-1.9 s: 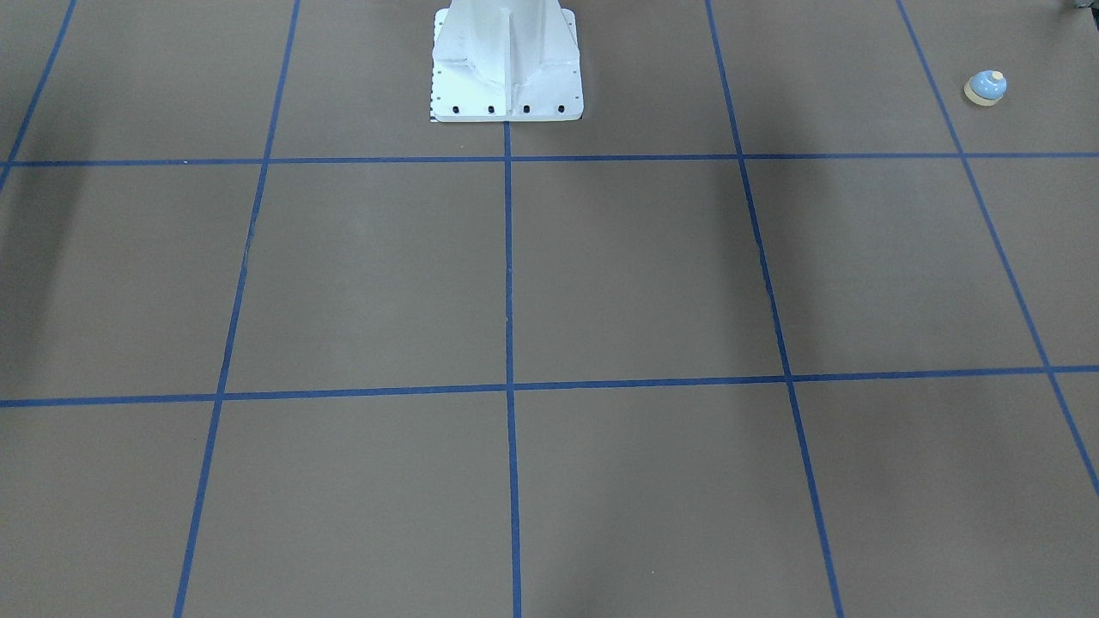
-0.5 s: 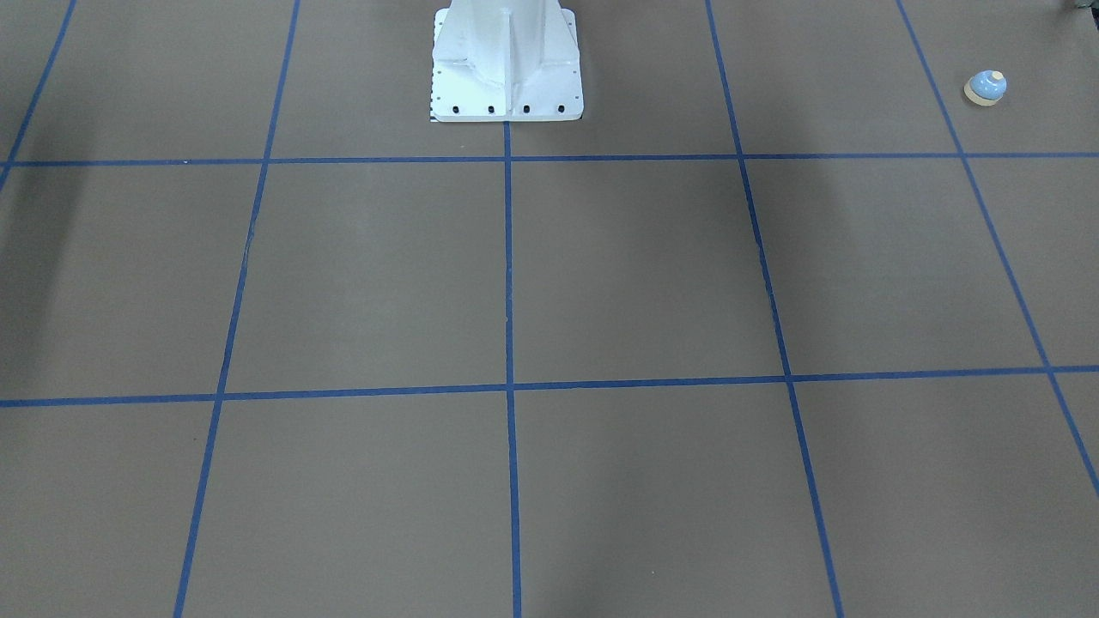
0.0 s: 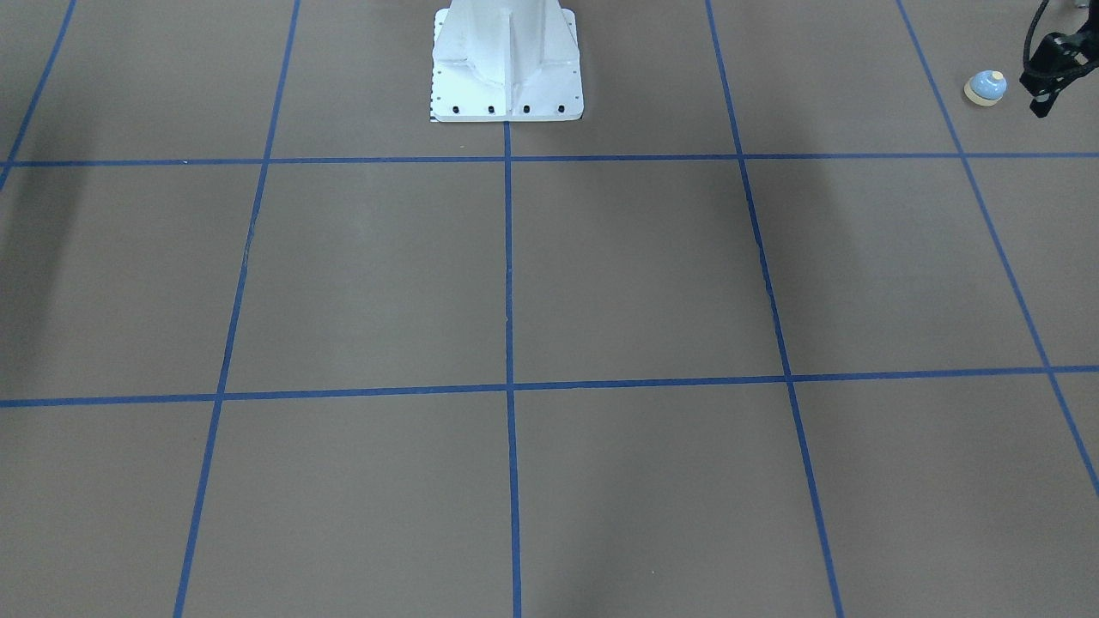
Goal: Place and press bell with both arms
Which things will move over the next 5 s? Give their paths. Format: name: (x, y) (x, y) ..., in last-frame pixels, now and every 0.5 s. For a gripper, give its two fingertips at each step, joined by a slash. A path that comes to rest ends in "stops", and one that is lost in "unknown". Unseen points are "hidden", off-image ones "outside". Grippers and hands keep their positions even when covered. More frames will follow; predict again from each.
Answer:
robot's left gripper: outside/(1042, 114) (1038, 77)/(978, 120) (993, 63)/(957, 116) (973, 40)/(963, 93) (938, 44)/(941, 89) (931, 50)/(936, 90) (961, 54)/(967, 93) (969, 60)/(977, 97) (976, 63)/(985, 99) (982, 66)/(990, 101) (987, 69)/(996, 103)

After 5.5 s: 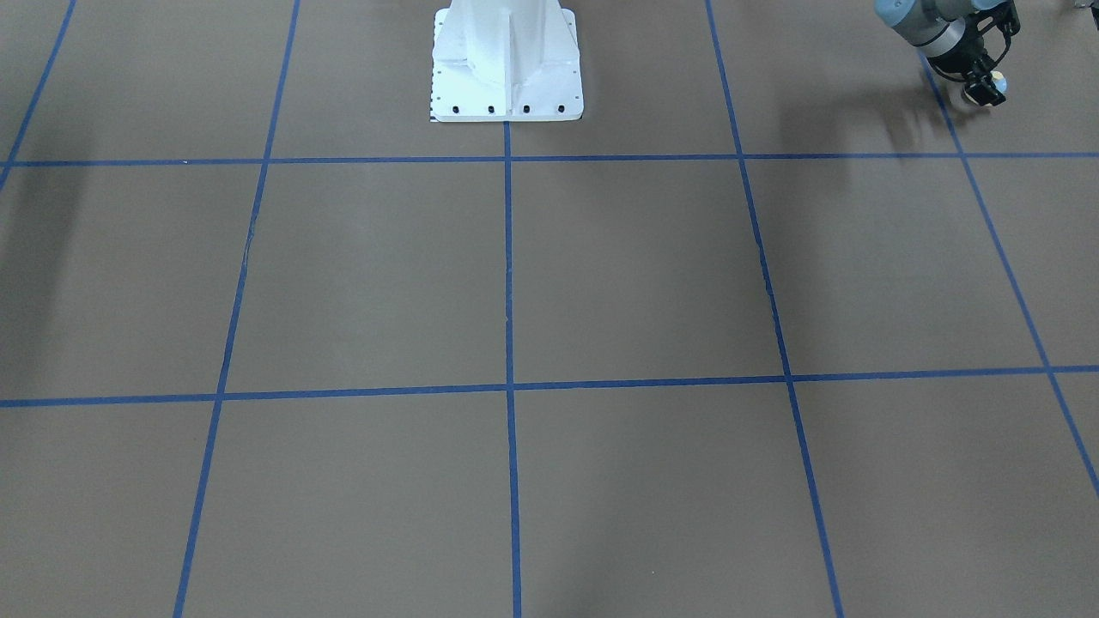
small blue bell: (984, 88) (991, 69) (998, 53) hidden hidden hidden hidden hidden hidden hidden (677, 116)
robot's left gripper: (989, 71)/(998, 105) (992, 75)/(998, 99) (1000, 43)/(1006, 69) outside/(981, 17) outside outside/(902, 4) outside/(845, 10) outside/(797, 4) outside/(743, 24) (732, 43)/(708, 67) (698, 118)/(660, 132)

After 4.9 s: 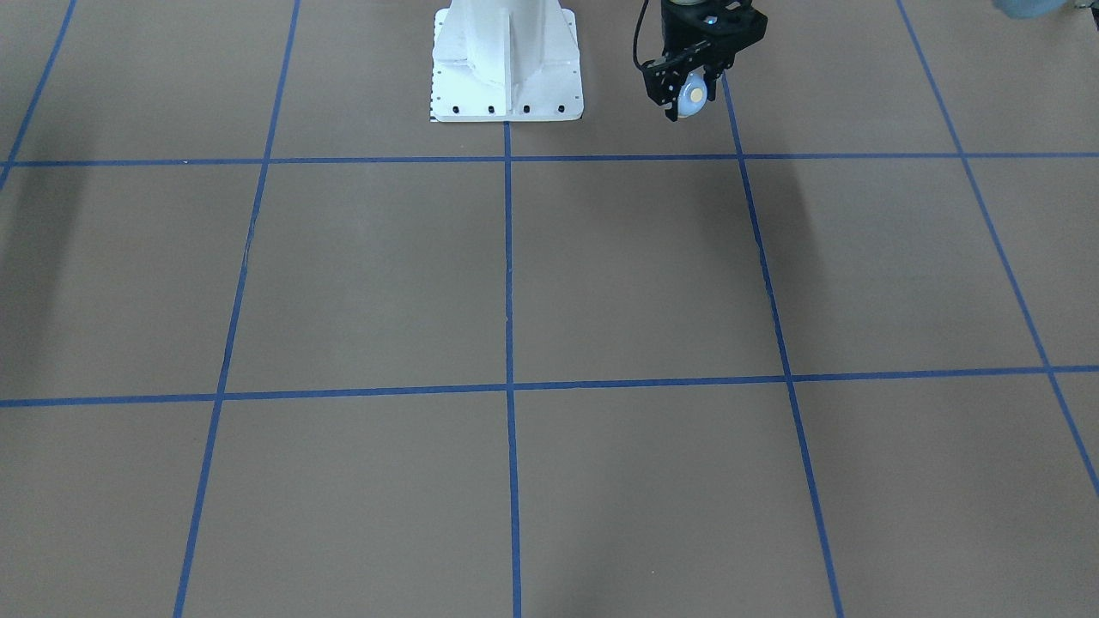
small blue bell: (690, 96) (647, 162) (603, 228) (559, 302) (525, 343) (514, 359) (508, 369) (505, 375) stops
robot's left gripper: (708, 100)/(675, 117) (679, 156)/(633, 160) (620, 255)/(575, 247) (571, 329)/(529, 315) (540, 364)/(498, 351) (533, 386)/(490, 376) (528, 392)/(485, 383) (521, 394)/(478, 385) (529, 392)/(467, 377) (542, 417)/(475, 402) (637, 464)/(566, 452)

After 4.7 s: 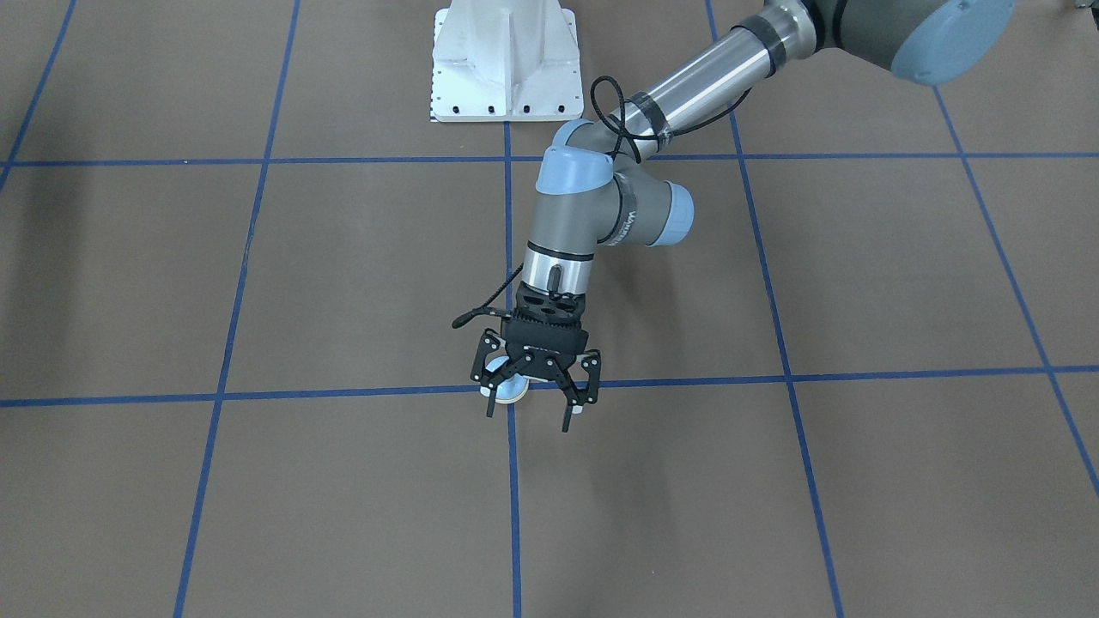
robot's left gripper: (573, 439)/(504, 425) (687, 471)/(617, 460) (802, 452)/(733, 440) (944, 412)/(865, 395) (1024, 378)/(941, 359) (1059, 352)/(978, 334) (1064, 319)/(989, 304) (1065, 306)/(992, 292) stops
robot's right gripper: outside outside (146, 328)/(61, 340) (321, 343)/(274, 347) (410, 349)/(410, 349) (465, 348)/(465, 348) (485, 357)/(485, 357) (498, 370)/(498, 370) stops

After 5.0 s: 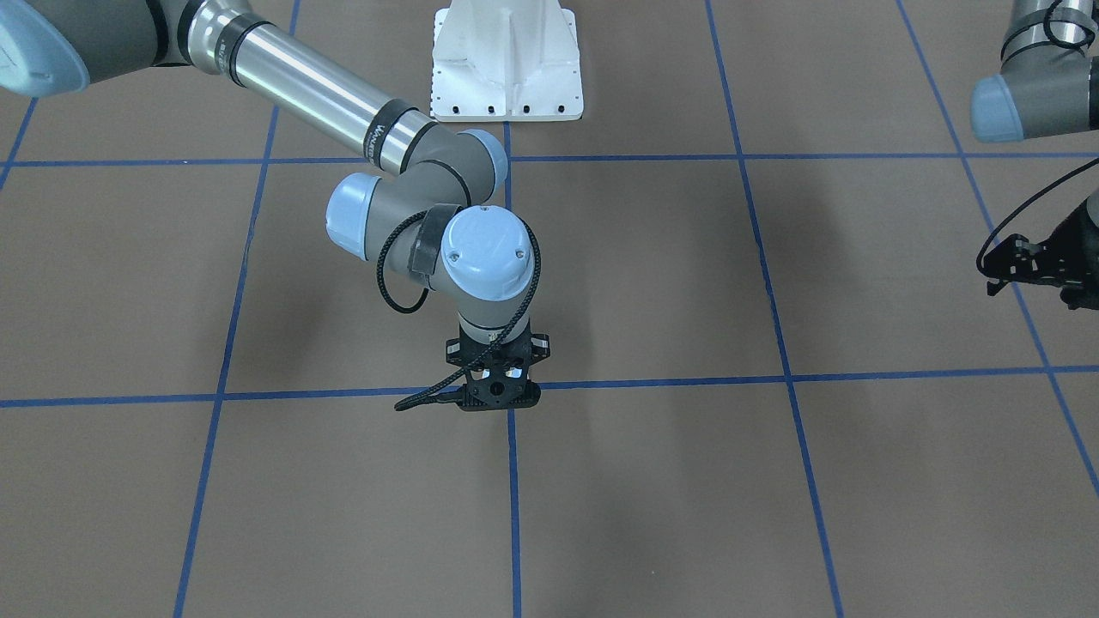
robot's left gripper: (1066, 306)/(992, 292) (1067, 306)/(992, 292) (1077, 303)/(1002, 290) outside/(1090, 255) outside outside outside outside outside outside outside
robot's right gripper: (497, 375)/(497, 375) (506, 374)/(506, 374) (505, 362)/(481, 364) (357, 366)/(279, 375) (164, 345)/(80, 361) outside outside outside outside outside outside

